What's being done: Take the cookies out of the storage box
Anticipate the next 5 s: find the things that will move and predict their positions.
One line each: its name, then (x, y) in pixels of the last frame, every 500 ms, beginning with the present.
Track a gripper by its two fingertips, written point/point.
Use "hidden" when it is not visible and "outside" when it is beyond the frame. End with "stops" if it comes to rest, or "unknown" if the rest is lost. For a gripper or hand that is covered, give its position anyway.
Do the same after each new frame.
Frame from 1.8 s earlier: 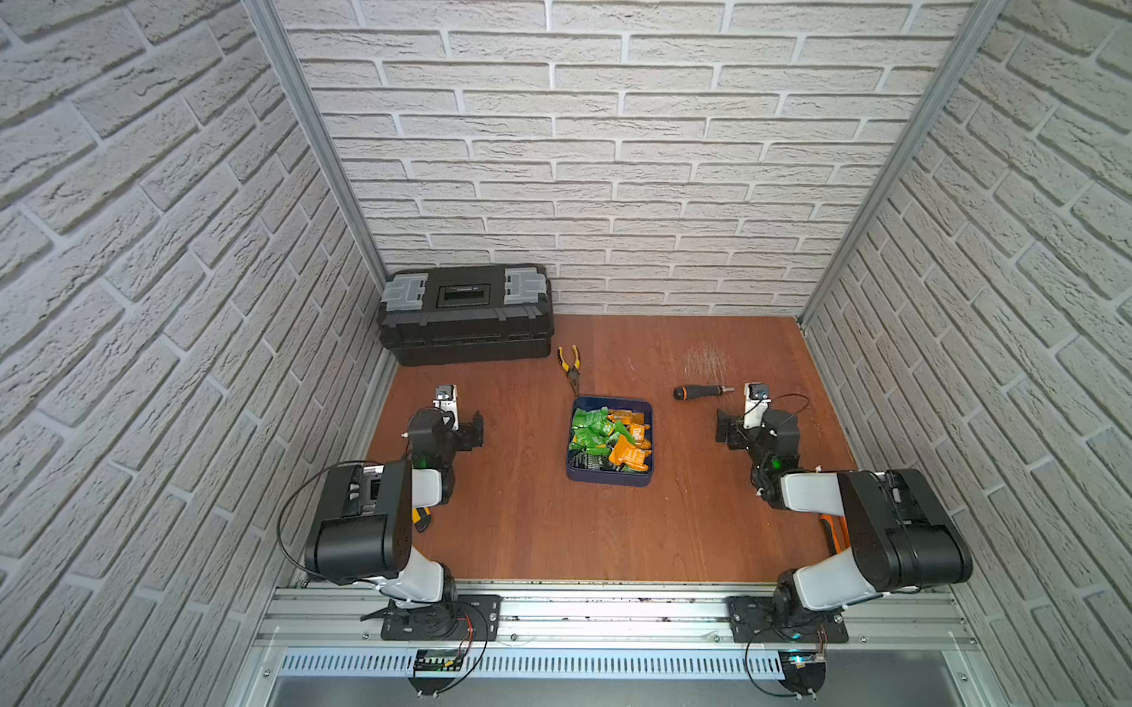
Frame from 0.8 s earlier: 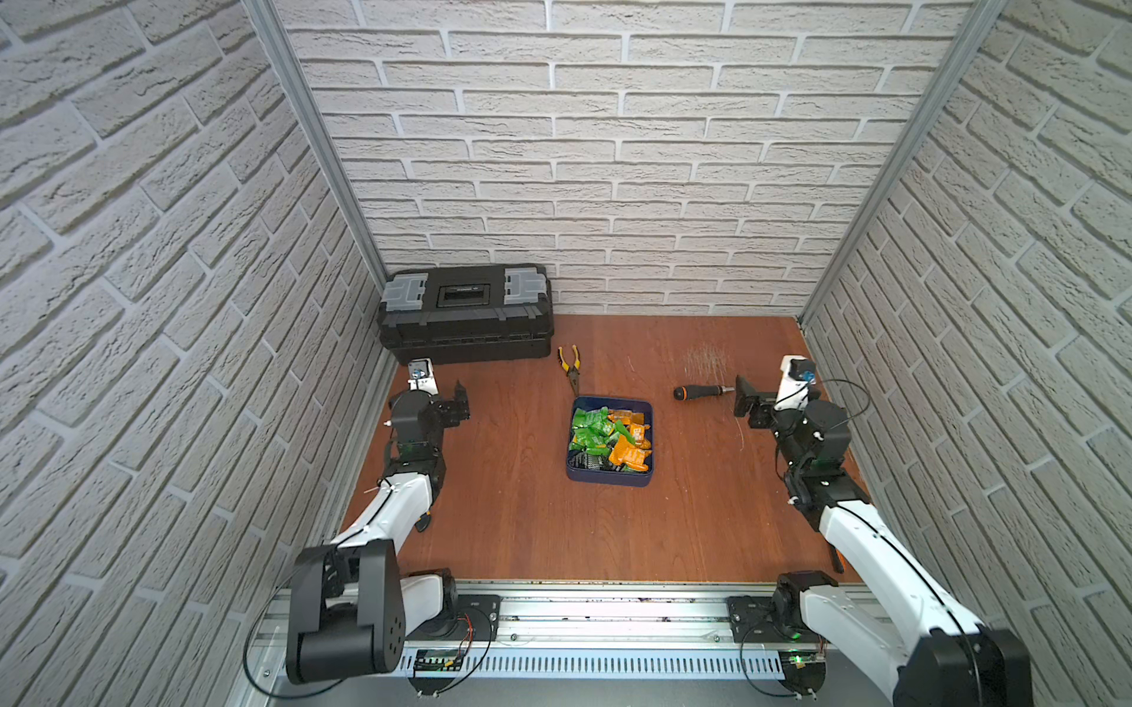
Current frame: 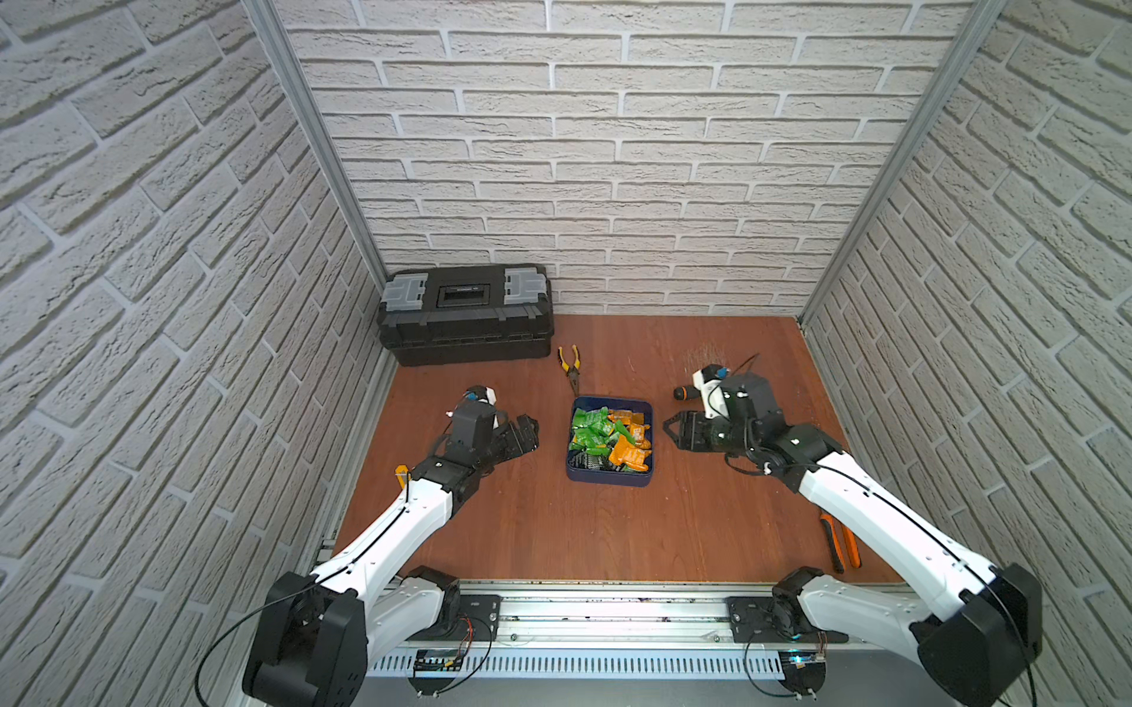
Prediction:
left gripper: (532, 419)/(536, 442) (548, 437)/(555, 454) (545, 430)/(552, 448) (541, 422)/(548, 442) (552, 428)/(559, 445) (560, 430)/(567, 448) (566, 433)/(572, 448) (566, 438)/(571, 449) (562, 444)/(567, 451) stops
right gripper: (665, 424)/(677, 445) (592, 442)/(601, 461) (585, 438)/(597, 454) (578, 435)/(592, 447) (578, 437)/(594, 447) (582, 431)/(595, 444) (584, 428)/(595, 441) (585, 428)/(593, 439) (585, 428)/(590, 436) (583, 424)/(587, 432) (584, 414)/(587, 422)

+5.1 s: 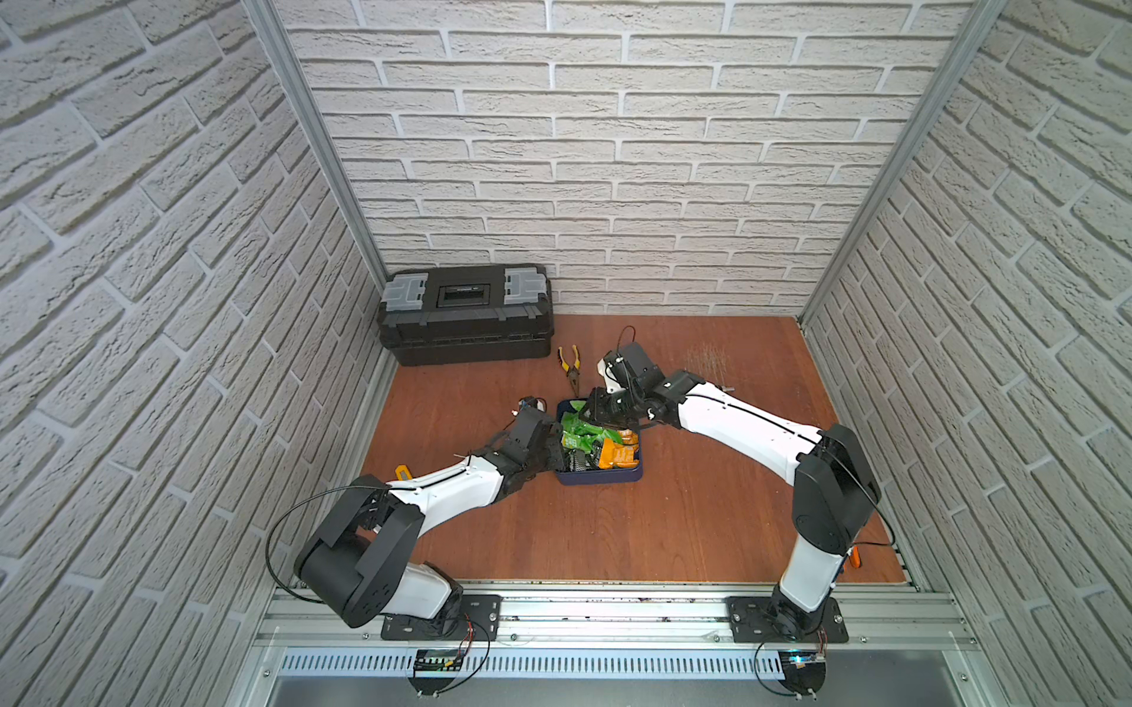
green cookie packet: (580, 407) (635, 405) hidden (703, 459) (700, 463) stops
left gripper: (557, 445)/(564, 451) (555, 445)/(562, 451) (552, 445)/(559, 451) (552, 445)/(559, 451) (552, 445)/(559, 451) (554, 441)/(561, 451) (551, 428)/(557, 445) (528, 427)/(533, 446) (515, 437)/(519, 455) (520, 439)/(522, 457) (528, 438)/(529, 455)
right gripper: (585, 408)/(589, 415) (639, 408)/(642, 415) (692, 445)/(697, 451) (697, 456)/(704, 459) (693, 459)/(703, 462) (683, 447)/(699, 455) (662, 432)/(677, 445) (623, 441)/(636, 456) (602, 449)/(617, 463) (594, 441)/(608, 454) (585, 430)/(598, 441)

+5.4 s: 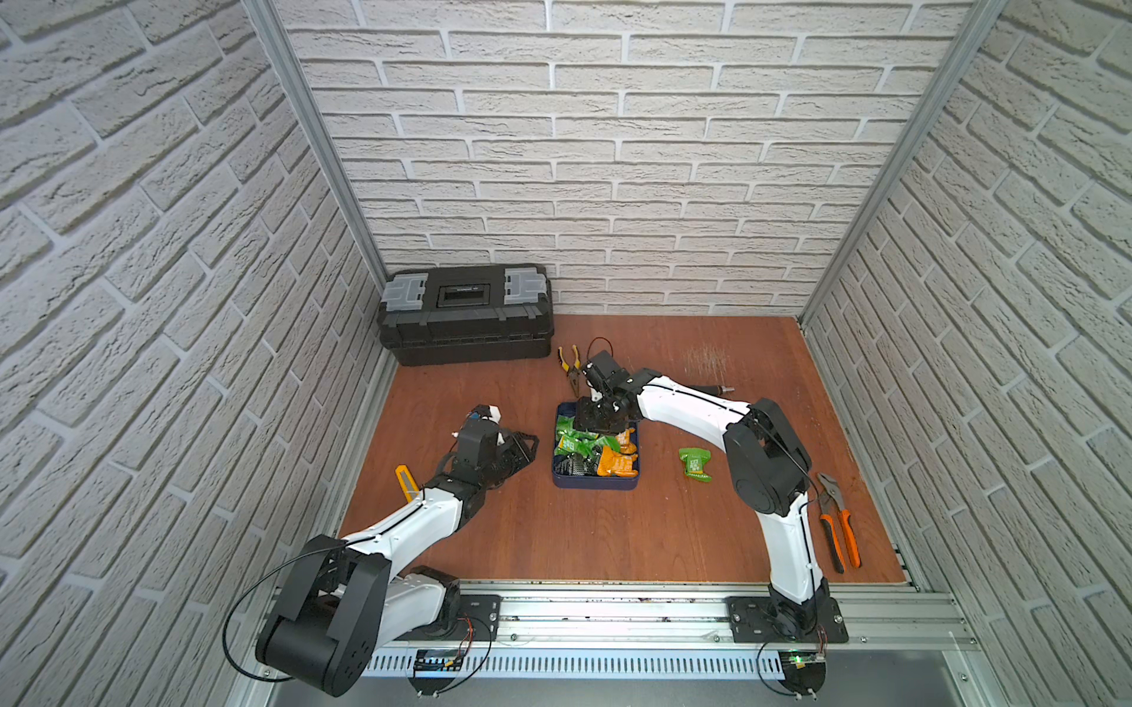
green cookie packet: (575, 426) (575, 426) (575, 426) (575, 426) (580, 425) (590, 426) (631, 430) (673, 434) (664, 447) stops
left gripper: (534, 437)/(534, 454) (545, 437)/(547, 454) (555, 438)/(557, 454) (555, 440)/(557, 454) (551, 437)/(552, 453) (548, 434)/(550, 452) (551, 432)/(553, 451) (553, 431)/(555, 450) (557, 430)/(558, 448) (570, 433)/(566, 447) (585, 439)/(575, 449)
right gripper: (578, 421)/(591, 431) (578, 415)/(589, 426) (578, 415)/(587, 426) (578, 418)/(584, 425) (586, 417)/(591, 423) (600, 418)/(603, 425) (640, 422)/(643, 430) (681, 427)/(686, 434) (674, 438)/(680, 445) (661, 437)/(670, 445) (649, 433)/(662, 444)

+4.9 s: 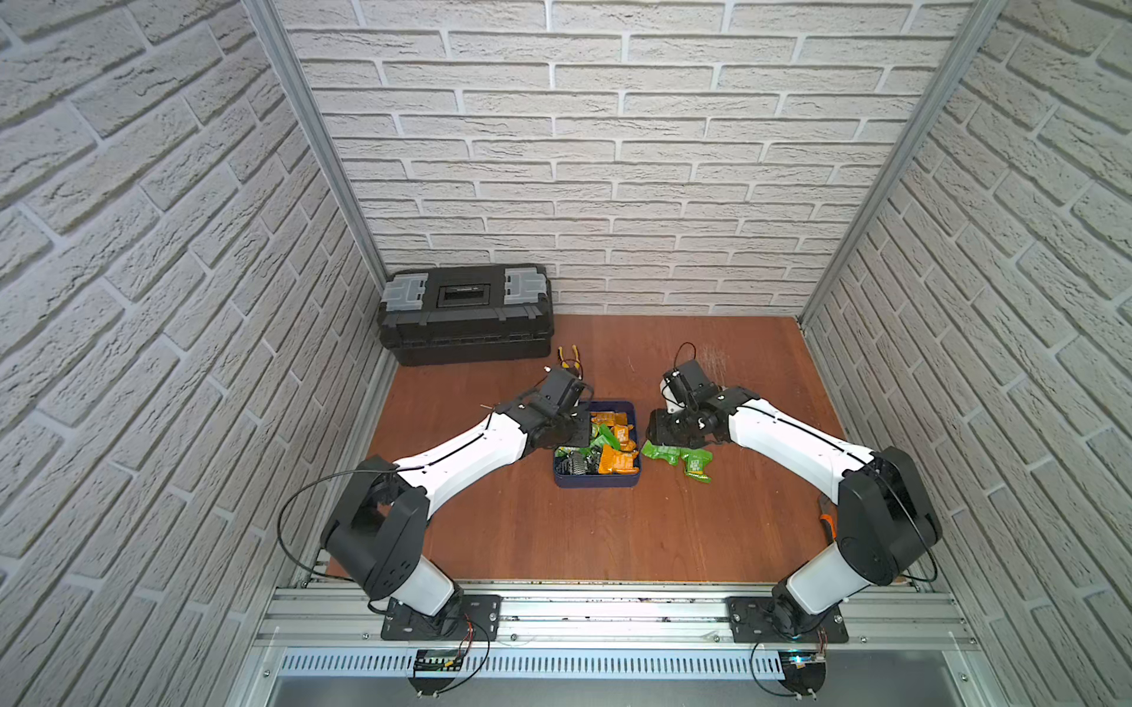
orange cookie packet: (615, 461) (615, 461) (614, 460) (612, 457) (606, 448) (606, 440) (606, 432) (605, 425) (603, 417) stops
left gripper: (582, 437)/(573, 447) (596, 447)/(582, 454) (601, 446)/(591, 453) (601, 443)/(594, 448) (594, 436)/(590, 442) (591, 430)/(588, 436) (590, 425)/(588, 431) (590, 417)/(588, 425) (591, 408)/(589, 417) (592, 407)/(591, 414) (591, 409)/(585, 424)
right gripper: (649, 433)/(662, 444) (649, 433)/(662, 444) (651, 433)/(662, 444) (651, 433)/(662, 444) (645, 430)/(656, 442) (633, 425)/(644, 439) (621, 419)/(631, 436) (614, 414)/(625, 431) (610, 410)/(623, 426) (605, 403)/(617, 419) (609, 407)/(615, 415)

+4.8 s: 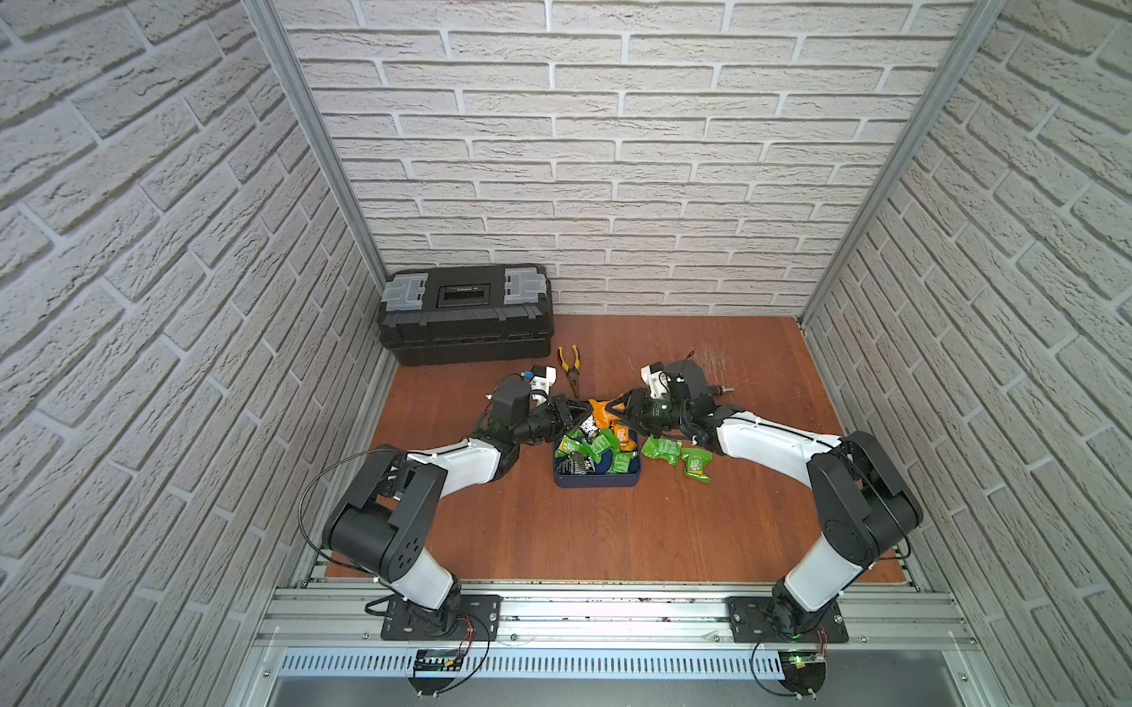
orange cookie packet: (605, 414) (603, 419) (614, 421) (661, 421) (672, 428) (663, 426) (661, 416) stops
left gripper: (592, 407)/(589, 419) (589, 414)/(580, 431) (582, 408)/(577, 426) (563, 409)/(561, 431) (557, 414)/(557, 438) (562, 415)/(561, 440) (580, 418)/(576, 441) (596, 425)/(585, 443) (607, 435)/(592, 444) stops
right gripper: (608, 407)/(615, 415) (610, 408)/(615, 415) (623, 408)/(628, 415) (668, 410)/(673, 417) (679, 418)/(684, 425) (669, 415)/(674, 422) (672, 409)/(678, 424) (687, 409)/(692, 426) (702, 430)/(709, 447) stops

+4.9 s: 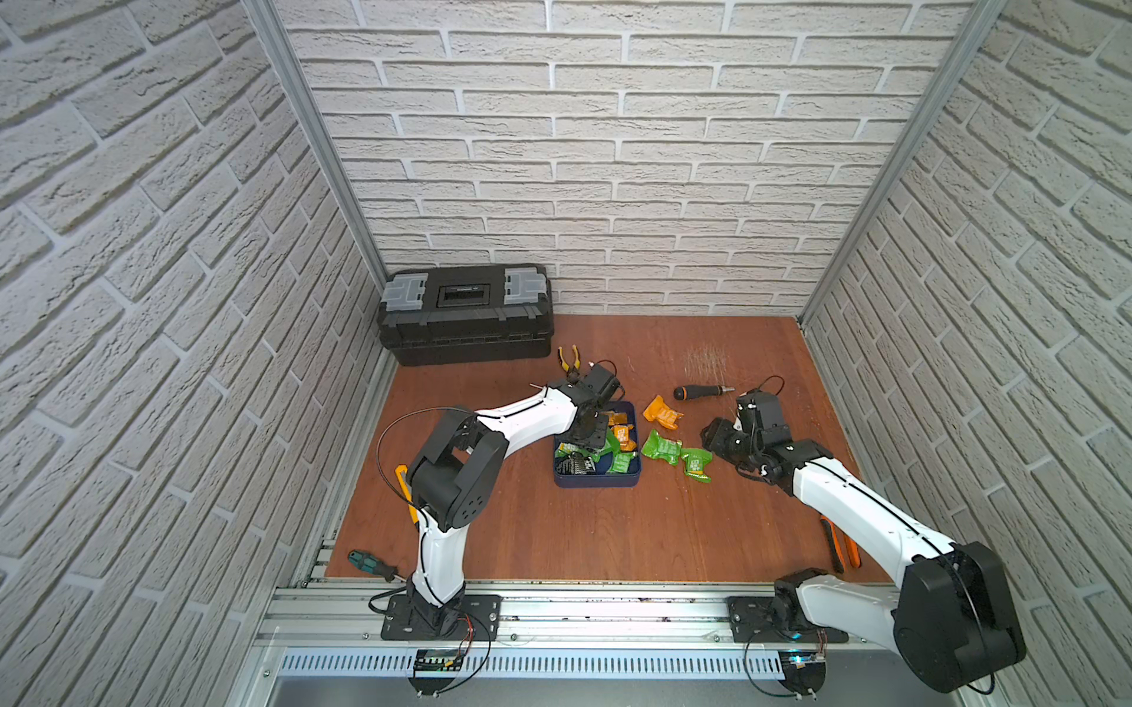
black cookie packet: hidden hidden (591, 438) (589, 433) (552, 421) (524, 461) stops
left gripper: (600, 438)/(587, 444) (597, 438)/(588, 442) (596, 437)/(589, 441) (594, 431)/(587, 435) (555, 419)/(548, 424) (529, 461)/(522, 465) (532, 450)/(521, 455) (532, 438)/(519, 446) stops
right gripper: (704, 430)/(711, 447) (704, 430)/(711, 447) (704, 430)/(711, 447) (704, 430)/(711, 447) (699, 430)/(707, 447) (681, 430)/(688, 447) (643, 428)/(652, 446) (600, 430)/(612, 449) (567, 451)/(583, 467) (567, 453)/(581, 465) (578, 446)/(587, 454)

